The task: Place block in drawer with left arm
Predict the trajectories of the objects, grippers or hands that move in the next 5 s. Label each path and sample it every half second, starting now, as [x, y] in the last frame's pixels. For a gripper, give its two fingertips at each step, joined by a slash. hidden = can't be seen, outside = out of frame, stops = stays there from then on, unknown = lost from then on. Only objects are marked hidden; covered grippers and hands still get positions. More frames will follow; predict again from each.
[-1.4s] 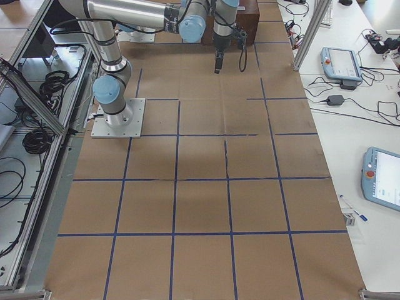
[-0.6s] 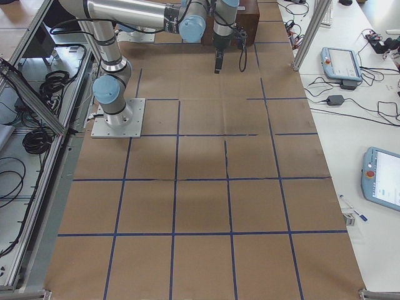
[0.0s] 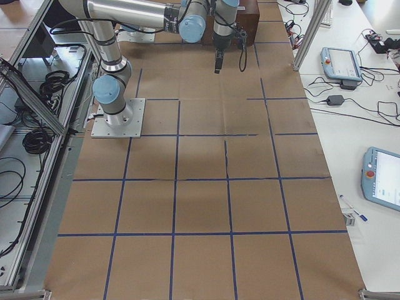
robot's left gripper: outside outside outside outside outside outside outside stops

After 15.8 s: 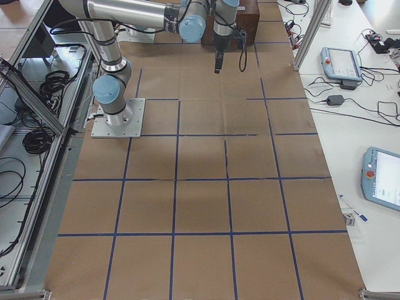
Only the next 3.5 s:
robot's left gripper: outside outside outside outside outside outside/[216, 2] stops

